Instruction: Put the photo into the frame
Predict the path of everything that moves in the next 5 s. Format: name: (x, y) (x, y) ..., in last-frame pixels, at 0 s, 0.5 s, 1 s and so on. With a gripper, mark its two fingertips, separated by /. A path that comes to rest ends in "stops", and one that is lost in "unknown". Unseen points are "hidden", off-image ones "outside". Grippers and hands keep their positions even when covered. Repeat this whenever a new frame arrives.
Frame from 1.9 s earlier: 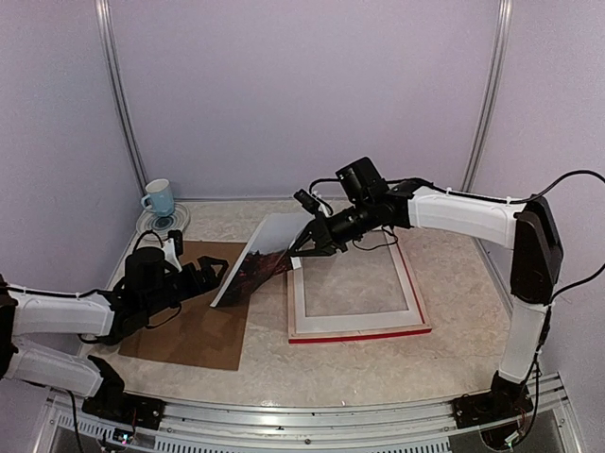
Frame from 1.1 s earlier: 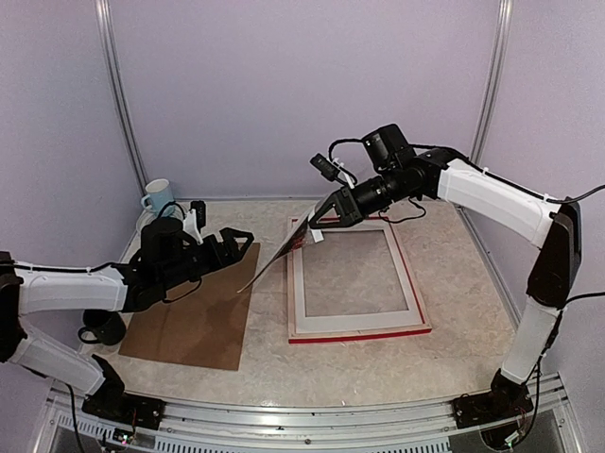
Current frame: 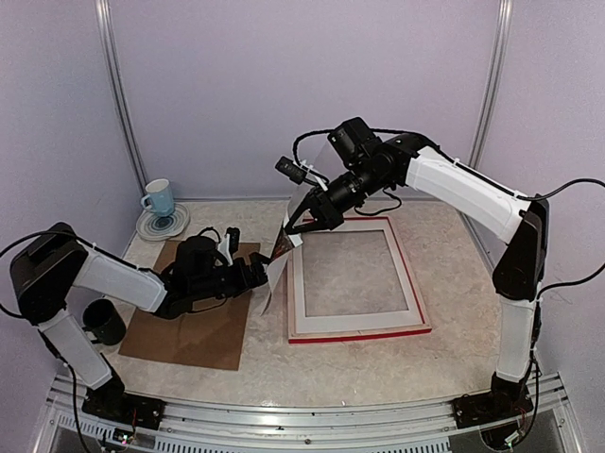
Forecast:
photo print with white back: (288, 238) (278, 247) (269, 249) (261, 250) (263, 252) (269, 251) (273, 252) stops
robot's left gripper: (259, 276)/(280, 265) (258, 273)/(277, 261) (246, 269)/(266, 255) (232, 232)/(250, 215) (234, 216)/(252, 199) (240, 219)/(258, 204) (240, 220)/(261, 209) (242, 226)/(261, 217) (237, 233)/(254, 224) (244, 238)/(261, 230) (254, 244)/(265, 239)
robot's right gripper: (287, 232)/(287, 231) (269, 237)/(269, 237) (265, 242)/(265, 242) (256, 252)/(256, 252) (255, 256)/(255, 256) (255, 261)/(255, 260) (255, 266)/(255, 265) (258, 270)/(259, 269) (255, 268)/(255, 267) (252, 271)/(253, 270) (251, 276)/(251, 274)

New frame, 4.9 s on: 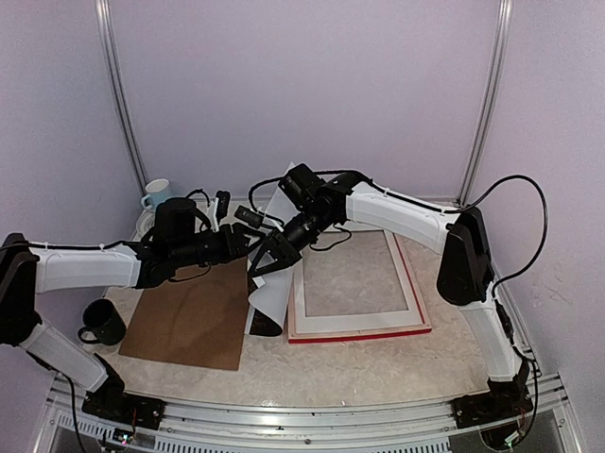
photo print with white back: (274, 253) (274, 253) (273, 255) (271, 255) (271, 248) (274, 228) (295, 215) (313, 254) (315, 289) (313, 292) (311, 294)
robot's left gripper: (254, 243)/(265, 237) (258, 243)/(263, 241) (261, 247)/(263, 246) (257, 246)/(258, 245) (258, 227)/(259, 227) (265, 184)/(265, 184) (290, 158)/(290, 158) (275, 241)/(275, 241) (260, 261)/(260, 261) (257, 290)/(257, 290) (256, 291)/(256, 290)
robot's right gripper: (251, 276)/(251, 274) (250, 277)/(251, 275) (249, 279)/(250, 275) (251, 286)/(256, 274) (278, 244)/(287, 236) (319, 225)/(330, 224) (348, 226)/(362, 233) (365, 220)/(381, 230) (365, 243)/(382, 256) (365, 269)/(383, 285) (355, 281)/(373, 297)

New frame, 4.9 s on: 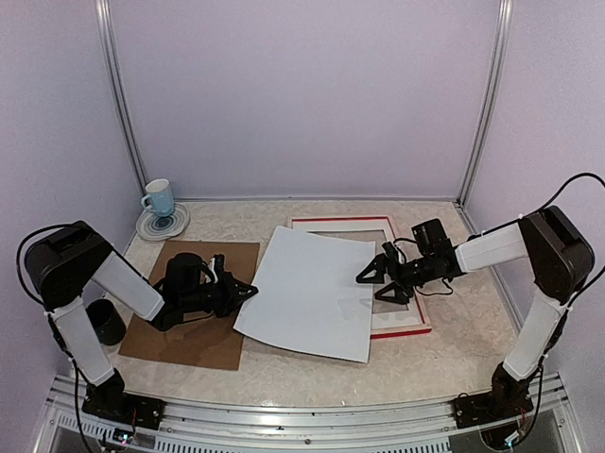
photo print with white back: (311, 293) (310, 295) (310, 295) (311, 296) (312, 296) (317, 290) (323, 284) (331, 279) (340, 266) (347, 266) (349, 270)
robot's left gripper: (256, 291)/(257, 290) (254, 292)/(255, 291) (255, 293)/(256, 292) (255, 293)/(256, 292) (257, 294)/(258, 293) (259, 297)/(260, 296) (273, 289)/(274, 287) (281, 290)/(283, 289) (290, 282)/(293, 281) (292, 289)/(297, 286) (291, 290)/(298, 286)
robot's right gripper: (357, 280)/(375, 296) (356, 286)/(373, 304) (353, 296)/(370, 315) (353, 299)/(371, 317) (351, 297)/(367, 317) (352, 289)/(362, 301) (363, 287)/(366, 290) (373, 286)/(373, 286) (385, 273)/(385, 273) (387, 275)/(387, 275) (390, 271)/(390, 271)

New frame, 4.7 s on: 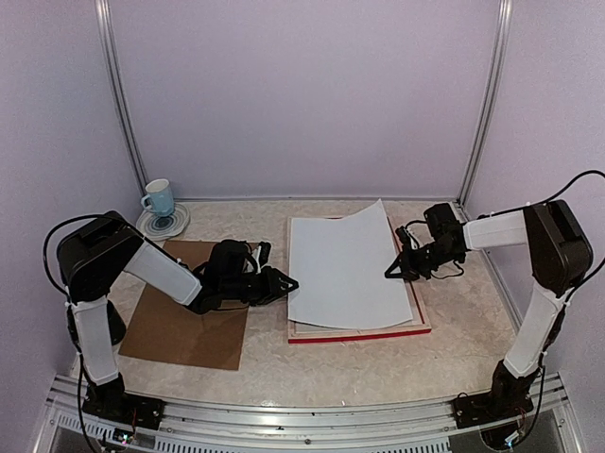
robot's left gripper: (292, 289)/(297, 286) (288, 291)/(296, 286) (277, 290)/(286, 285) (276, 292)/(284, 286) (276, 291)/(285, 285) (276, 291)/(284, 285) (255, 275)/(275, 265) (204, 235)/(236, 226) (150, 228)/(184, 214) (137, 246)/(169, 232) (138, 265)/(167, 251)
robot's right gripper: (388, 275)/(388, 275) (391, 273)/(391, 273) (392, 275)/(392, 275) (392, 276)/(395, 277) (392, 275)/(404, 278) (398, 267)/(419, 270) (402, 255)/(431, 256) (414, 220)/(449, 218) (394, 212)/(428, 215) (315, 226)/(349, 224) (278, 246)/(311, 240)

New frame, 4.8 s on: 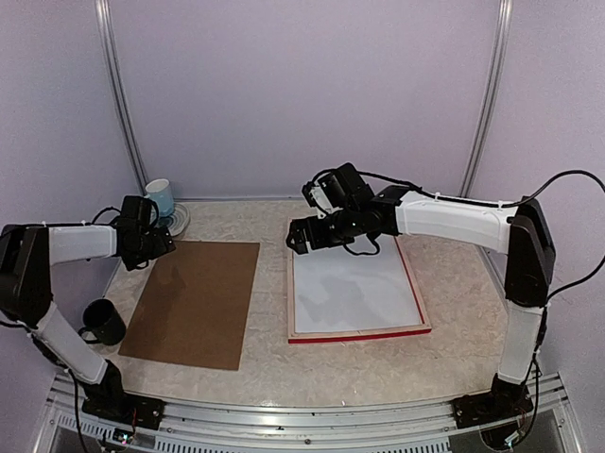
brown backing board: (195, 302) (198, 303) (201, 303) (206, 304) (212, 304) (214, 304) (215, 304) (217, 304) (222, 304) (237, 303) (251, 301)
robot's left gripper: (138, 257)/(168, 243) (139, 273)/(167, 259) (147, 277)/(174, 261) (156, 280)/(182, 263) (159, 282)/(185, 264) (159, 283)/(185, 264) (159, 284)/(185, 265) (161, 285)/(187, 266) (166, 285)/(191, 267) (182, 287)/(208, 269) (194, 285)/(219, 267)
robot's right gripper: (288, 243)/(321, 237) (253, 256)/(285, 251) (242, 266)/(274, 266) (240, 281)/(271, 288) (239, 281)/(271, 292) (241, 281)/(272, 294) (240, 279)/(271, 293) (242, 280)/(273, 293) (246, 278)/(277, 291) (265, 278)/(296, 291) (278, 270)/(308, 284)

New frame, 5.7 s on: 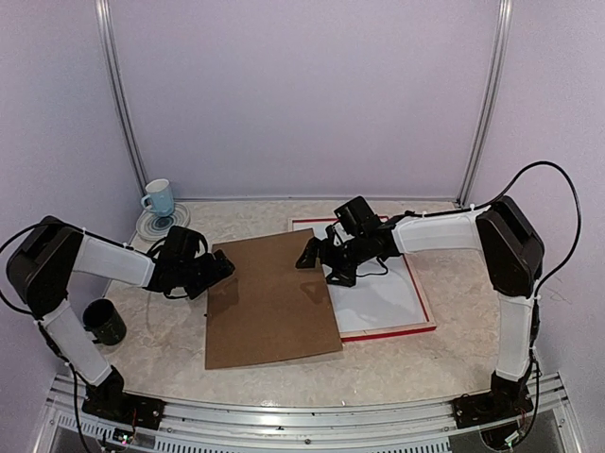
brown backing board: (268, 299) (271, 300) (274, 294) (281, 281) (286, 270) (268, 264) (244, 265) (240, 266) (250, 257) (273, 258) (275, 260)
robot's left gripper: (209, 284)/(234, 267) (211, 284)/(237, 267) (215, 283)/(240, 266) (227, 284)/(250, 266) (236, 279)/(258, 260) (244, 273)/(263, 254) (238, 273)/(259, 254) (234, 272)/(254, 252) (236, 265)/(255, 245) (244, 265)/(264, 246) (247, 258)/(268, 240)
robot's right gripper: (297, 266)/(325, 281) (298, 269)/(326, 284) (300, 255)/(326, 270) (292, 228)/(312, 247) (286, 216)/(301, 237) (273, 204)/(288, 226) (253, 192)/(267, 214) (246, 196)/(262, 216) (242, 195)/(259, 215) (241, 194)/(258, 213) (245, 196)/(263, 215)

